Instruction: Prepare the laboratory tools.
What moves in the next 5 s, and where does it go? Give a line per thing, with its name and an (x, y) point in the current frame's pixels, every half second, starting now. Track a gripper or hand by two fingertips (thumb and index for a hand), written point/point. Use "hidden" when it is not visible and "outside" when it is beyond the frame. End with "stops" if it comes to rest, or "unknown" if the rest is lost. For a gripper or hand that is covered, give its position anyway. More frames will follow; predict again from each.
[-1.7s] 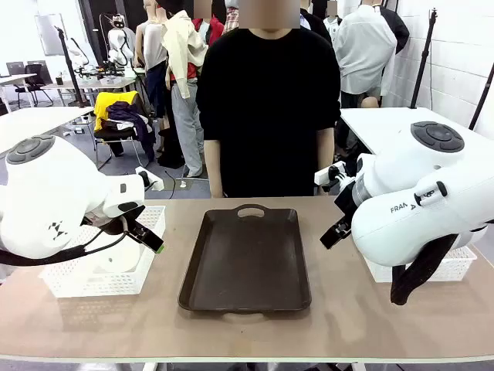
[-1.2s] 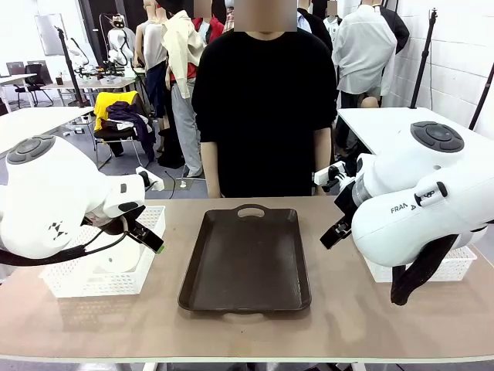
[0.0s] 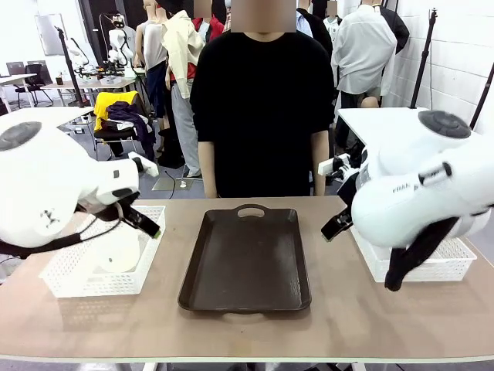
hand on the right: outside outside outside outside outside (332, 168)/(340, 171) (346, 164)/(364, 180) (349, 164)/(368, 183) (348, 163)/(367, 183) stops
robot's left gripper: (157, 234)/(132, 220) (145, 199)/(124, 198) (121, 187)/(114, 203) (90, 177)/(98, 204) (82, 182)/(93, 210) stops
robot's right gripper: (353, 222)/(326, 237) (366, 201)/(343, 197) (394, 201)/(382, 179) (400, 196)/(395, 168) (402, 192)/(400, 162) (403, 192)/(401, 162) (402, 192)/(401, 162) (403, 192)/(401, 162) (410, 188)/(402, 163) (402, 170)/(377, 169) (401, 198)/(373, 208)

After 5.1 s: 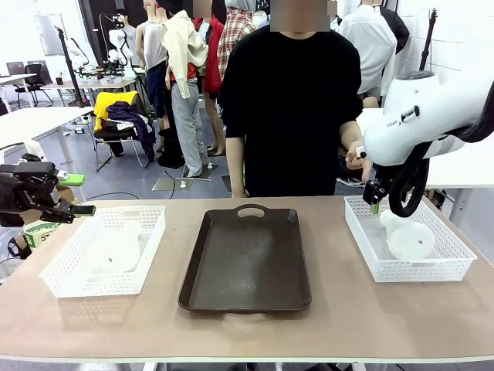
translucent white conical flask: (408, 236) (408, 236) (408, 236) (408, 236) (409, 236) (412, 236) (412, 236) (413, 236) (414, 234) (424, 212) (431, 194)
hand on the left: outside outside outside outside outside outside outside outside outside (252, 202)/(245, 211) (265, 173)/(261, 184)
hand on the right: (348, 160)/(364, 181) (345, 166)/(356, 173) outside outside outside outside outside outside outside outside outside
robot's right gripper: (402, 202)/(375, 212) (410, 213)/(380, 220) (411, 217)/(380, 222) (410, 221)/(378, 224) (407, 225)/(384, 228) (404, 225)/(387, 226) (405, 225)/(388, 227) (405, 225)/(388, 227) (405, 225)/(388, 226) (417, 202)/(398, 202) (422, 181)/(403, 182)

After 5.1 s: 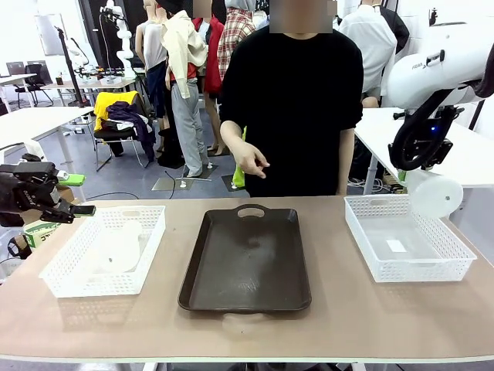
translucent white conical flask: (432, 191) (432, 191) (431, 190) (422, 178) (384, 154) (319, 160) (271, 189) (263, 193) stops
hand on the left: (269, 165)/(265, 177) (264, 173)/(252, 189) (261, 176)/(245, 194) (261, 176)/(245, 194) (255, 175)/(240, 190) (233, 166)/(222, 172) (200, 96)/(181, 90) (192, 96)/(174, 90) (203, 131)/(171, 96) (201, 147)/(170, 108) (196, 143)/(187, 144)
robot's right gripper: (422, 178)/(403, 180) (422, 179)/(403, 180) (422, 179)/(403, 180) (416, 167)/(396, 168) (378, 136)/(359, 138) (312, 142)/(293, 144) (264, 169)/(245, 170) (255, 174)/(237, 175) stops

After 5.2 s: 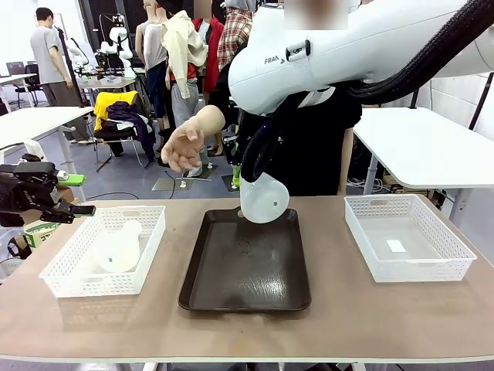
translucent white conical flask: (263, 193) (263, 193) (263, 193) (263, 193) (258, 191) (235, 182) (236, 183) (235, 186) (232, 195) (228, 204) (234, 214)
hand on the left: (194, 138)/(199, 164) (204, 128)/(208, 163) (204, 144)/(210, 175) (227, 171)/(207, 179) outside outside outside outside outside outside outside
robot's right gripper: (255, 174)/(237, 175) (255, 174)/(237, 175) (255, 174)/(237, 175) (255, 174)/(237, 175) (253, 174)/(234, 174) (226, 160)/(212, 157) (218, 152)/(210, 148) (223, 161)/(216, 157) (206, 168)/(202, 169) (214, 179)/(212, 186) (223, 188)/(220, 194)

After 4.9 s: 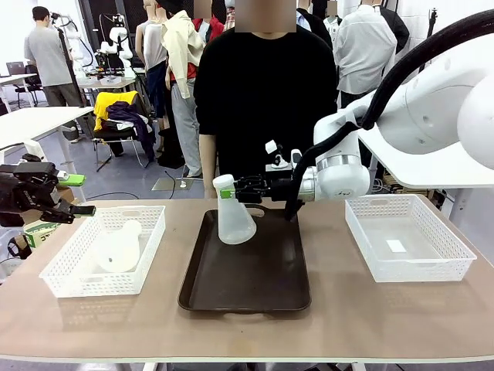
translucent white conical flask: (234, 213) (233, 216) (235, 220) (239, 223) stops
hand on the left: outside outside outside outside outside outside (244, 194)/(235, 202) (233, 179)/(223, 185) (196, 171)/(175, 178) (175, 172)/(149, 182) (175, 172)/(149, 184)
robot's right gripper: (222, 188)/(220, 194) (224, 191)/(221, 196) (226, 192)/(223, 198) (233, 191)/(229, 201) (239, 201)/(238, 213) (240, 201)/(239, 214) (240, 201)/(239, 214) (250, 204)/(251, 217) (285, 182)/(285, 196) (298, 183)/(295, 196) (298, 182)/(296, 195)

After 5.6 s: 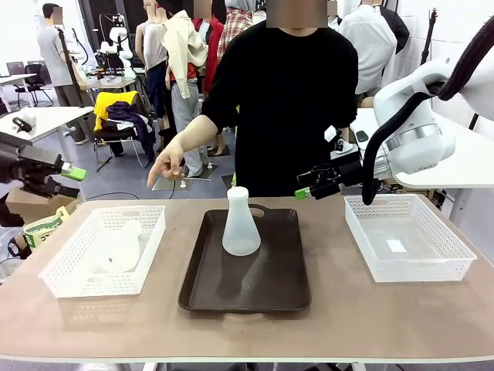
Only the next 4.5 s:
hand on the left: (175, 173)/(149, 187) (176, 178)/(151, 191) (177, 182)/(152, 194) (178, 186)/(154, 198) (206, 192)/(192, 200) outside outside outside outside outside
robot's left gripper: (85, 177)/(81, 195) (107, 199)/(83, 202) (133, 210)/(104, 211) (145, 220)/(114, 221) (145, 230)/(114, 233) (146, 232)/(118, 236) (142, 235)/(124, 237) stops

